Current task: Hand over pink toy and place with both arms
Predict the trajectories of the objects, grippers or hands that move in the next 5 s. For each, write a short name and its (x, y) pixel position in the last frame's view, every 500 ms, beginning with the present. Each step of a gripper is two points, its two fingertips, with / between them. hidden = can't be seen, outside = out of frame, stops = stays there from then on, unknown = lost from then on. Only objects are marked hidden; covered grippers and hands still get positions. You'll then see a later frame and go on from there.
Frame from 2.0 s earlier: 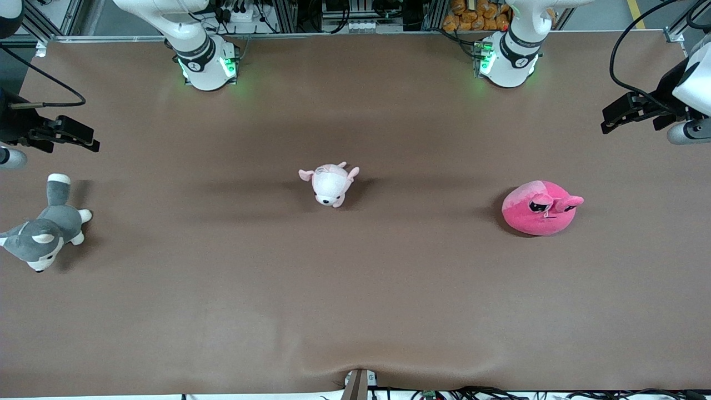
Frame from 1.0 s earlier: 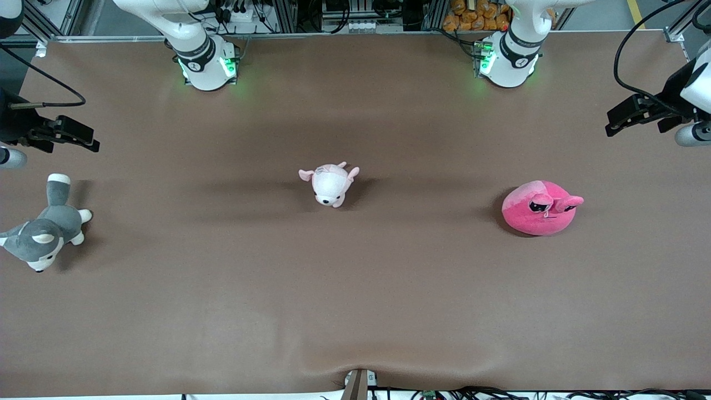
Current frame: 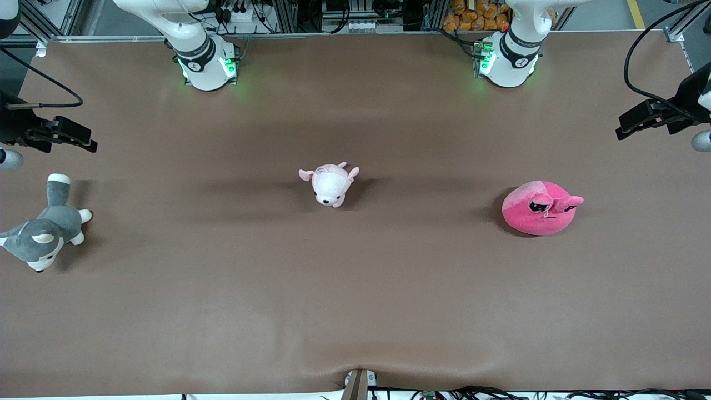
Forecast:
robot's left gripper: (622, 139)/(669, 132) (623, 141)/(670, 134) (624, 151)/(668, 140) (630, 168)/(669, 150) (625, 183)/(652, 154) (618, 190)/(638, 157) (619, 193)/(626, 156) (599, 196)/(602, 158) (588, 204)/(591, 169) (581, 211)/(582, 177) (576, 213)/(577, 180)
robot's right gripper: (52, 149)/(94, 148) (52, 149)/(94, 148) (52, 149)/(95, 149) (50, 153)/(92, 153) (49, 156)/(91, 156) (44, 158)/(86, 159) (43, 158)/(85, 159) (47, 159)/(89, 159) stops

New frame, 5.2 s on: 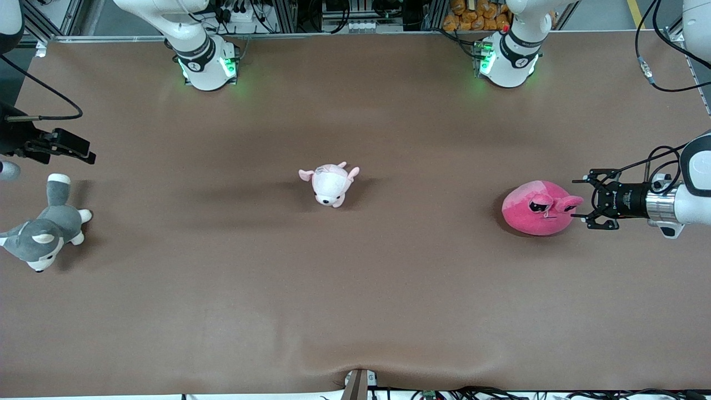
bright pink round plush toy: (540, 208) (540, 208) (539, 207) (542, 213) (541, 215) (509, 199) (480, 186) (456, 185) (416, 190) (374, 197) (365, 191)
robot's left gripper: (573, 213)/(575, 181) (571, 211)/(572, 185) (569, 209)/(569, 189) (567, 204)/(567, 200) (572, 203)/(572, 199) (539, 185)/(540, 181) (507, 168)/(507, 163) (482, 167)/(482, 162) (431, 167)/(431, 162) (386, 174)/(385, 169) (369, 170)/(369, 166)
robot's right gripper: (50, 160)/(92, 160) (50, 160)/(92, 160) (47, 161)/(89, 161) (45, 161)/(87, 161) (46, 161)/(89, 161) (48, 161)/(90, 161) (77, 179)/(117, 176) (152, 209)/(189, 202) (190, 203)/(220, 202) (251, 177)/(276, 190) (302, 166)/(322, 188)

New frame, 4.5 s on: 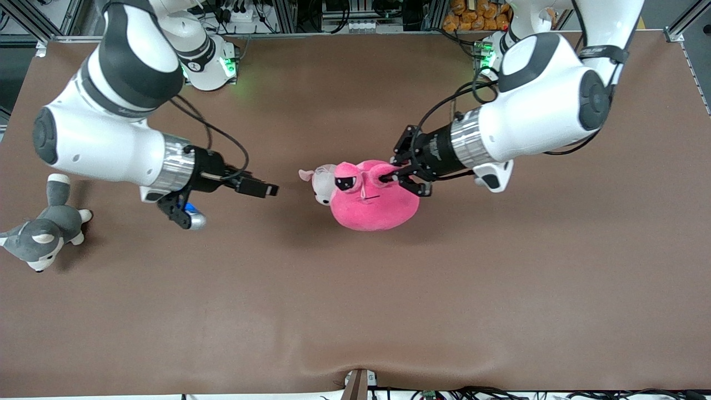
bright pink round plush toy: (374, 197) (365, 191) (358, 188) (360, 190) (362, 192) (301, 200) (213, 204) (180, 207) (180, 210) stops
robot's left gripper: (386, 174)/(385, 169) (369, 170)/(369, 166) (362, 170)/(362, 166) (365, 173)/(364, 168) (364, 173)/(363, 168) (375, 189)/(368, 161) (397, 195)/(392, 154) (444, 179)/(458, 141) (490, 170)/(513, 139) (515, 168)/(549, 147) (533, 168)/(573, 156)
robot's right gripper: (250, 177)/(275, 190) (302, 166)/(322, 188) (324, 160)/(345, 182) (328, 170)/(340, 183) (333, 176)/(335, 179) (288, 190)/(291, 193) (169, 195)/(171, 198) (151, 196)/(152, 199) (152, 202)/(153, 204) (134, 201)/(143, 215) (100, 206)/(124, 214)

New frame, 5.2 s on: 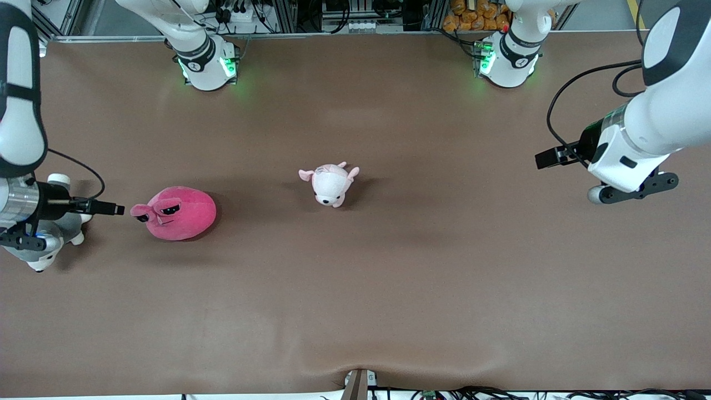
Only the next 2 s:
robot's left gripper: (542, 166)/(583, 156) (578, 145)/(626, 137) (589, 131)/(638, 123) stops
robot's right gripper: (92, 207)/(122, 210) (77, 190)/(114, 184) (58, 169)/(100, 163) (48, 143)/(92, 142) (51, 139)/(94, 138)

